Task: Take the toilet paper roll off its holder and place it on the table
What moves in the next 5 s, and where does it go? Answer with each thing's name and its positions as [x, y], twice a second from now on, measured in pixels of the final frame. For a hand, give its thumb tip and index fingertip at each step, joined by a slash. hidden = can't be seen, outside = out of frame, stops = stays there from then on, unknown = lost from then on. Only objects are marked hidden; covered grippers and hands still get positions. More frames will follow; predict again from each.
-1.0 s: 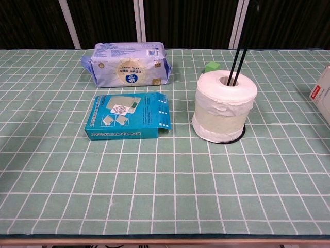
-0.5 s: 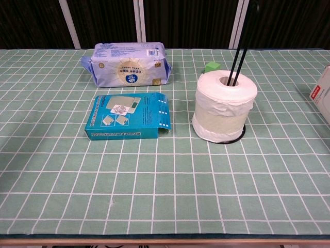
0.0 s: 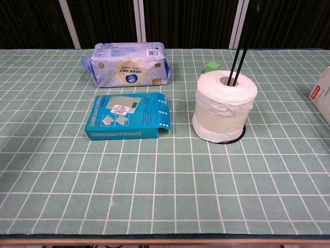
white toilet paper roll: [224, 106] [224, 106] [224, 106] [224, 106] [224, 106] [224, 106] [219, 106] [216, 101] [228, 67] [257, 19] hidden
black wire roll holder: [230, 84] [230, 84] [230, 84] [230, 84] [230, 84] [230, 83] [225, 84] [221, 83] [222, 80] [226, 78] [227, 78]
black five-fingered robot hand: outside [329, 97]/[328, 57] [285, 106]/[282, 64] [256, 118]/[258, 76] [238, 122]/[242, 82] [227, 120]/[230, 84] [218, 118]/[223, 84] [214, 110]/[220, 79] [227, 74]/[233, 42] outside outside

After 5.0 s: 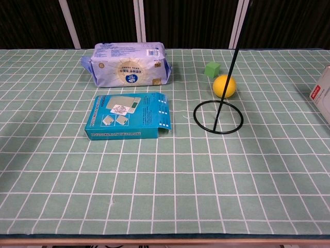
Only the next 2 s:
white toilet paper roll: hidden [329, 6] [329, 100] [302, 126] [298, 143]
black five-fingered robot hand: outside outside outside [305, 152]/[302, 98] [319, 163]/[304, 104]

